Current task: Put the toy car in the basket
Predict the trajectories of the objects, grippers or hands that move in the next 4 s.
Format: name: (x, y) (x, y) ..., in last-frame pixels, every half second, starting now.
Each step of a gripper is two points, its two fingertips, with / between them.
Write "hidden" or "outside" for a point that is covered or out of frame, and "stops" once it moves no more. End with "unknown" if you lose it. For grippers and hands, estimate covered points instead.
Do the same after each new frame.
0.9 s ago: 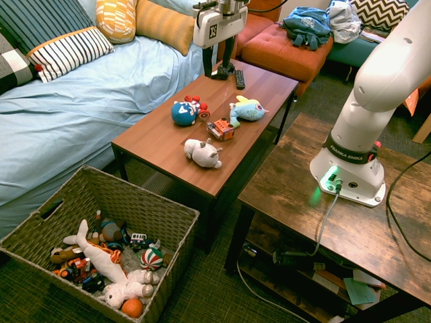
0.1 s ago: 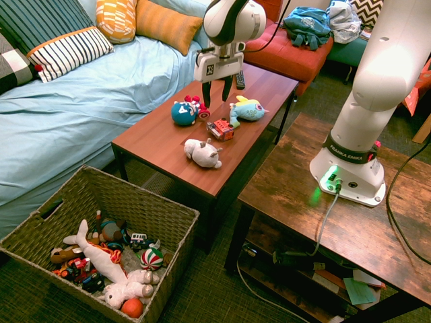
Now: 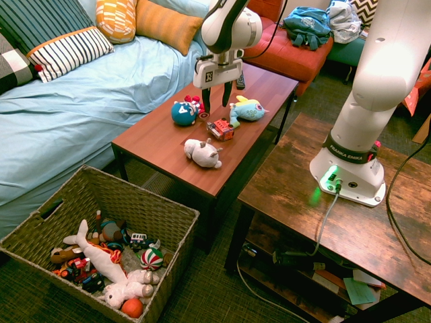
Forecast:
red toy car: (221, 130) (221, 130) (221, 130) (221, 129) (218, 117) (195, 127) (165, 151) (151, 204) (148, 260)
robot gripper: (207, 113)/(224, 106) (210, 126)/(228, 119) (212, 131)/(228, 124) (212, 132)/(228, 124) (208, 119)/(223, 112) (183, 134)/(199, 120) (151, 163)/(167, 141) (139, 168)/(156, 147) (139, 162)/(158, 141)

